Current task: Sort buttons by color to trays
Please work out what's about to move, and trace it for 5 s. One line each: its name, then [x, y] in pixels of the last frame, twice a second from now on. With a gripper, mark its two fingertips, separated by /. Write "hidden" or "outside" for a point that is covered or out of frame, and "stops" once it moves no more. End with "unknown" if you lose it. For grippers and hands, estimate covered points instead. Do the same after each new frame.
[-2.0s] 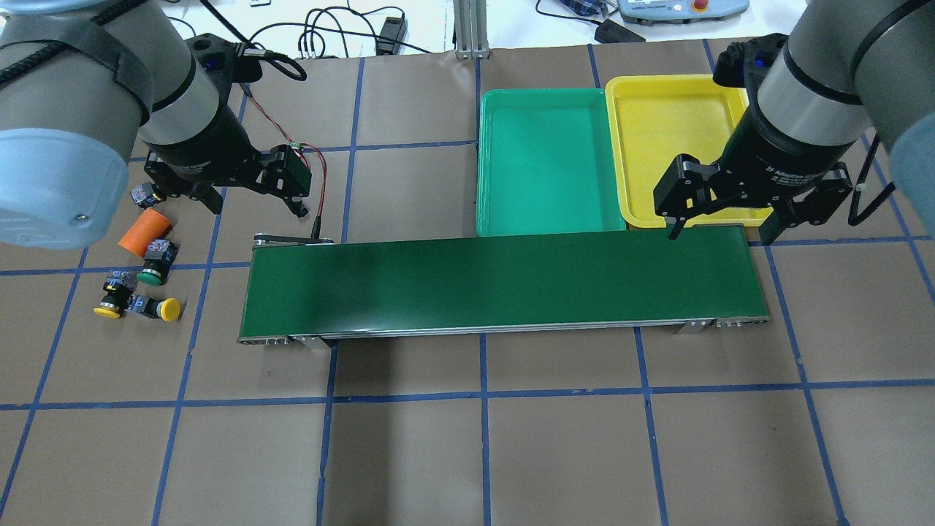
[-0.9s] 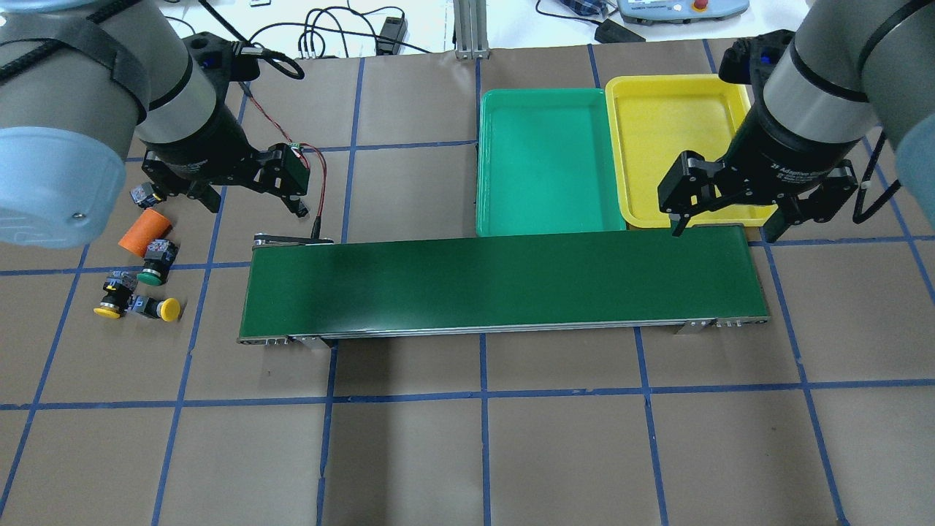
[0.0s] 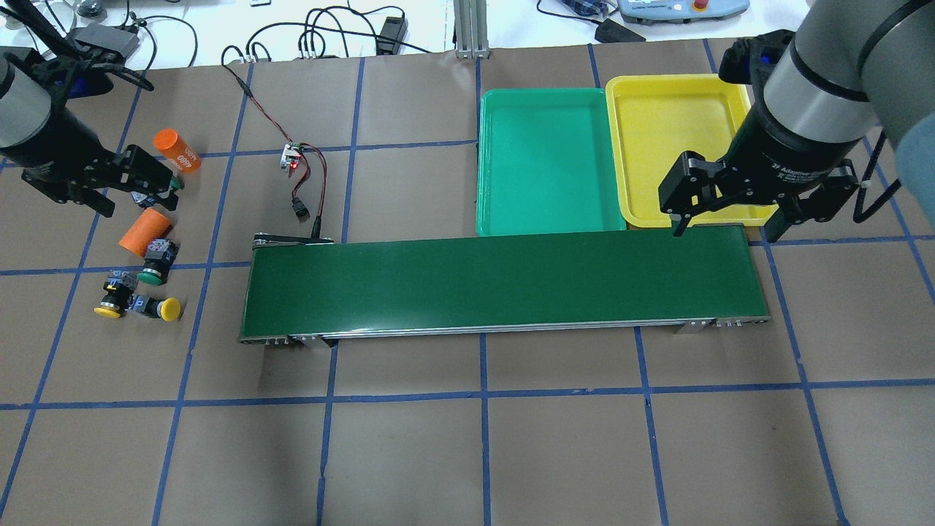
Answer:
plain orange cylinder: [145, 231] [145, 231] [145, 231] [144, 231] [143, 230] [171, 227] [213, 224] [258, 235] [287, 265] [300, 291] [310, 295]
robot's left gripper: [114, 213]/[173, 207] [102, 210]/[154, 207] [121, 204]/[164, 213] [120, 226]/[158, 237] [135, 235]/[162, 243] [134, 225]/[156, 231] [183, 206]/[199, 222] [259, 233]/[262, 260] [284, 260]/[284, 288] [287, 253]/[287, 300] [252, 200]/[253, 251]
robot's right gripper: [678, 229]/[764, 235] [679, 232]/[765, 238] [678, 233]/[764, 238] [677, 239]/[762, 244] [677, 247]/[762, 253] [678, 248]/[763, 253] [675, 245]/[760, 251] [680, 241]/[767, 248] [684, 240]/[774, 247] [684, 241]/[774, 247] [687, 248]/[778, 255]

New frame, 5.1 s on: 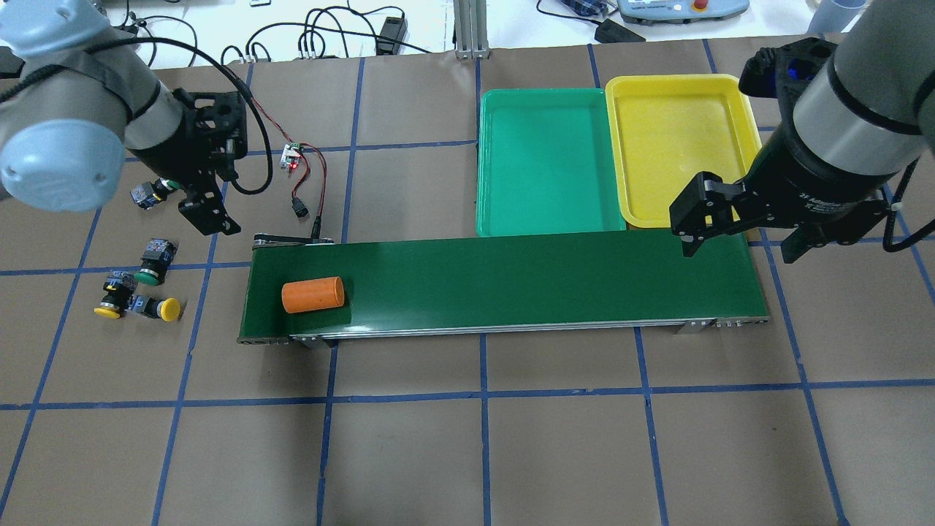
plain orange cylinder: [313, 295] [324, 276] [334, 275] [345, 277] [355, 279] [365, 282] [378, 281] [388, 281] [399, 280] [410, 279] [420, 279]
orange cylinder with white print: hidden [177, 150] [177, 150] [177, 150] [177, 150] [177, 150] [188, 153] [230, 211] [274, 257] [284, 276] [295, 277]
robot's left gripper: [231, 180]/[233, 229] [175, 123]/[178, 164] [151, 105]/[152, 143] [152, 118]/[158, 150] [164, 133]/[174, 162] [171, 143]/[178, 159] [181, 143]/[186, 158] [221, 201]/[230, 219] [265, 249]/[278, 270] [273, 269]/[286, 290] [253, 241]/[277, 278]
robot's right gripper: [688, 248]/[780, 254] [690, 248]/[782, 255] [690, 251]/[782, 258] [689, 258]/[781, 265] [688, 262]/[780, 269] [689, 262]/[780, 269] [688, 262]/[780, 269] [688, 262]/[780, 269] [689, 265]/[780, 272] [692, 275]/[784, 283] [693, 278]/[786, 285]

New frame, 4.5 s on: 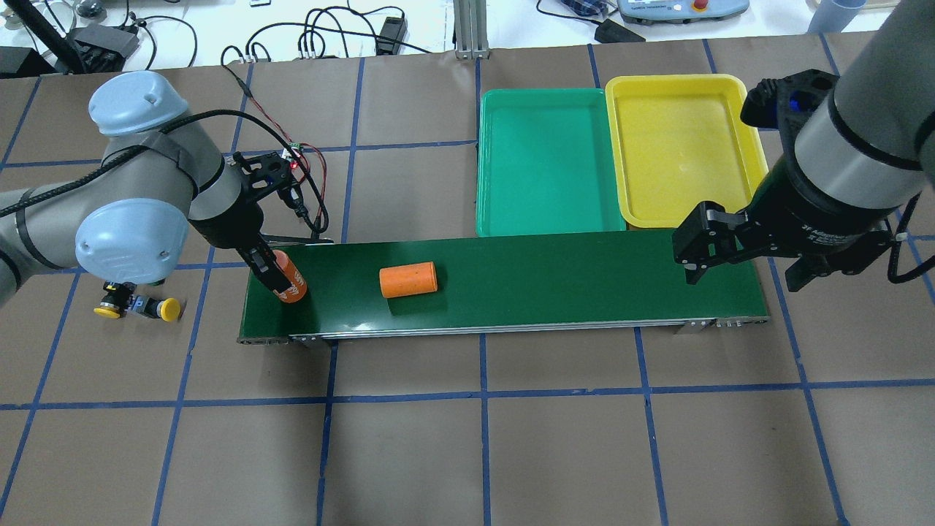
plain orange cylinder: [409, 279] [419, 279] [430, 279] [440, 279] [451, 278] [462, 278] [472, 278] [483, 277] [493, 276] [507, 275] [519, 275]
orange cylinder with white print: [283, 276] [294, 277] [304, 278] [314, 279] [325, 279] [336, 278] [348, 278] [357, 278] [367, 277] [381, 276] [394, 276]
green push button: hidden hidden hidden [156, 190] [156, 190] [156, 190] [158, 191] [157, 189] [181, 201] [240, 238] [280, 269]
robot's left gripper: [273, 268]/[286, 289] [259, 246]/[282, 283] [169, 195]/[197, 226] [104, 173]/[128, 200] [98, 158]/[114, 185] [126, 176]/[140, 200] [146, 190]/[159, 212] [150, 196]/[157, 206] [165, 199]/[179, 204] [223, 254]/[245, 254] [279, 291]/[304, 289]
robot's right gripper: [692, 275]/[784, 282] [693, 278]/[786, 285] [693, 278]/[786, 285] [693, 278]/[786, 285] [693, 280]/[786, 287] [693, 280]/[786, 287] [693, 280]/[786, 286] [693, 280]/[786, 286] [708, 278]/[804, 283] [720, 280]/[818, 284] [701, 285]/[795, 291]

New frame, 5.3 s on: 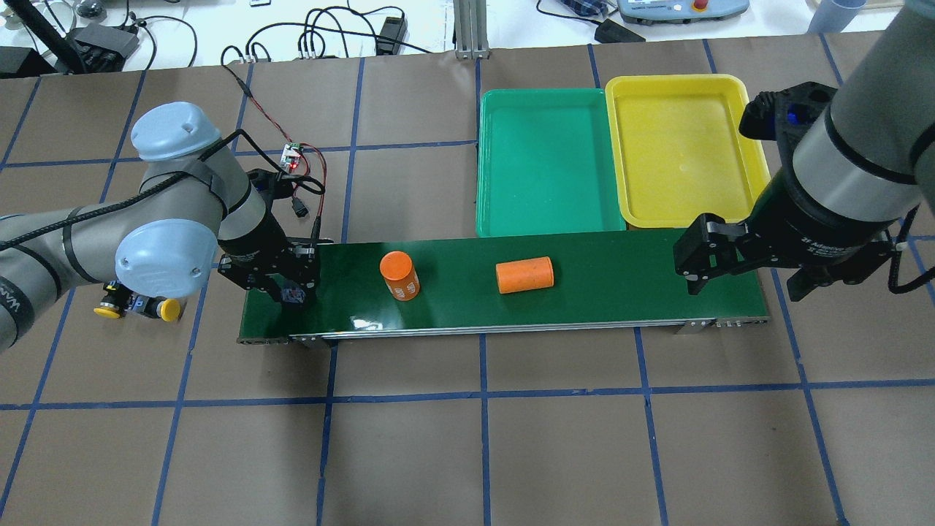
plain orange cylinder: [524, 275] [534, 275] [547, 274] [558, 273] [568, 273] [583, 272] [595, 272] [606, 271] [617, 271] [629, 270] [641, 269]
orange cylinder with white print: [400, 276] [409, 275] [421, 275] [432, 275] [443, 274] [458, 273] [470, 273] [481, 272] [493, 272] [504, 272] [517, 271]
green push button: [294, 282] [304, 282] [316, 283] [327, 283] [338, 283] [351, 282] [363, 282] [374, 281] [385, 281] [396, 280] [407, 279]
green push button: hidden hidden [156, 262] [156, 262] [156, 262] [161, 251] [185, 241] [232, 257] [278, 273] [303, 279] [314, 279]
robot's left gripper: [285, 299]/[311, 296] [246, 262]/[301, 257] [147, 223]/[198, 222] [119, 241]/[162, 245] [137, 255]/[176, 258] [153, 253]/[171, 254] [204, 233]/[224, 233] [266, 269]/[288, 267] [283, 277]/[313, 274] [211, 250]/[263, 249] [123, 269]/[171, 273]

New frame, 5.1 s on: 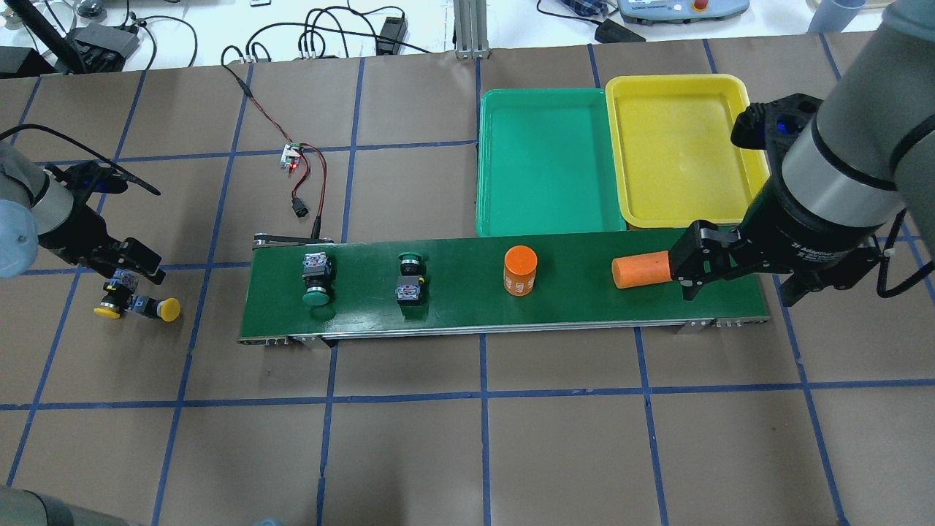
plain orange cylinder: [644, 269] [655, 269] [666, 269] [677, 267] [690, 267] [701, 267] [710, 266] hidden [735, 264] [742, 264] [749, 264]
orange cylinder with white print: [520, 270] [532, 270] [543, 270] [553, 269] [566, 269] [577, 268] [588, 267] [600, 266] [610, 266] hidden [633, 266]
green push button: [411, 279] [421, 279] [432, 279] [442, 278] [455, 278] [465, 276] [474, 276] [486, 276] [496, 275] [505, 275] [515, 274]
green push button: [317, 279] [328, 279] [338, 278] [347, 278] [360, 278] [371, 276] [381, 276] [391, 276] [401, 275] [411, 275] [421, 275]
yellow push button: [155, 307] [155, 307] [155, 307] [155, 307] [155, 307] [155, 307] [155, 307] [156, 302] [158, 286] [220, 274] [272, 280]
robot's left gripper: [117, 276]/[163, 281] [126, 298]/[168, 304] [128, 296]/[173, 297] [137, 300]/[183, 288] [126, 302]/[174, 284] [118, 317]/[163, 286] [127, 324]/[167, 286] [152, 310]/[168, 293] [156, 286]/[171, 273] [236, 268]/[255, 264] [287, 272]/[304, 277]
robot's right gripper: [689, 291]/[779, 297] [673, 277]/[759, 285] [655, 266]/[737, 273] [634, 263]/[712, 267] [612, 269]/[689, 272] [605, 272]/[682, 276] [578, 269]/[652, 269] [535, 260]/[605, 262] [504, 253]/[567, 258] [489, 262]/[547, 266] [490, 269]/[544, 273]

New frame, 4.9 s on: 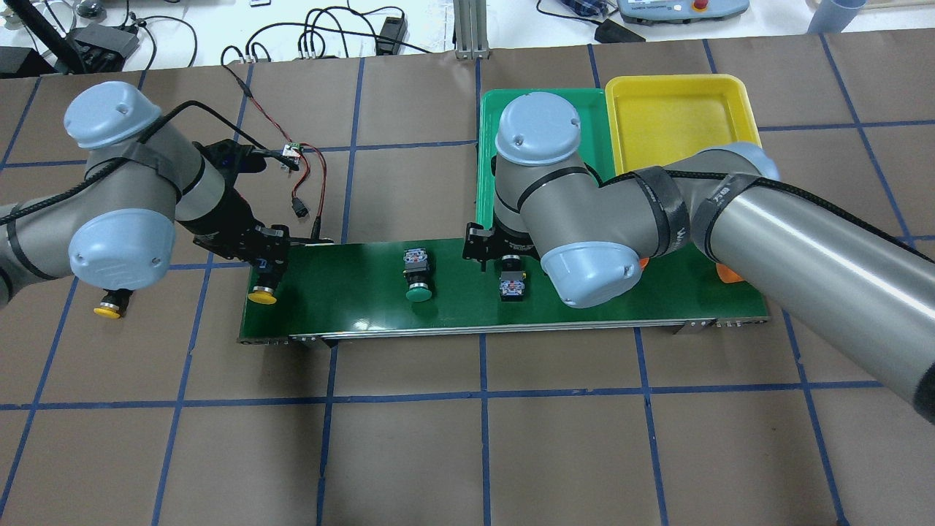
plain orange cylinder: [749, 264] hidden hidden [806, 256] [806, 256] [806, 256] [806, 256] [806, 256] [806, 256] hidden hidden
orange cylinder with white print: [630, 266] [640, 265] [654, 264] [667, 263] [679, 262] [691, 262] [703, 262] [715, 260] [728, 260] [739, 260] [747, 260]
green push button: [513, 275] [521, 273] [539, 220] [553, 175] [562, 165] [580, 179] [581, 181] hidden hidden hidden hidden
green push button: [418, 275] [429, 275] [442, 274] [455, 273] [467, 273] [478, 272] [490, 272] [501, 271] [513, 270] [523, 270] [528, 268]
yellow push button: [267, 279] [284, 283] [296, 284] [308, 285] [319, 283] [332, 283] [343, 282] [353, 282] [366, 282] [376, 282] [384, 281]
yellow push button: [115, 295] [115, 295] [115, 295] [115, 295] [115, 295] [115, 295] [115, 295] [115, 295] [120, 291] [136, 268] [200, 257]
robot's left gripper: [281, 271]/[299, 274] [292, 274]/[308, 278] [295, 278]/[313, 279] [263, 259]/[311, 262] [152, 239]/[202, 241] [112, 240]/[159, 246] [100, 266]/[145, 267] [95, 282]/[139, 282] [117, 288]/[134, 288] [139, 260]/[156, 259] [225, 251]/[243, 250]
robot's right gripper: [488, 267]/[544, 271] [505, 271]/[533, 273] [523, 235]/[548, 237] [541, 161]/[564, 163] [552, 160]/[573, 162] [563, 167]/[599, 172] [565, 179]/[621, 185] [538, 229]/[597, 235] [510, 244]/[566, 249] [500, 256]/[553, 261] [515, 253]/[540, 255]

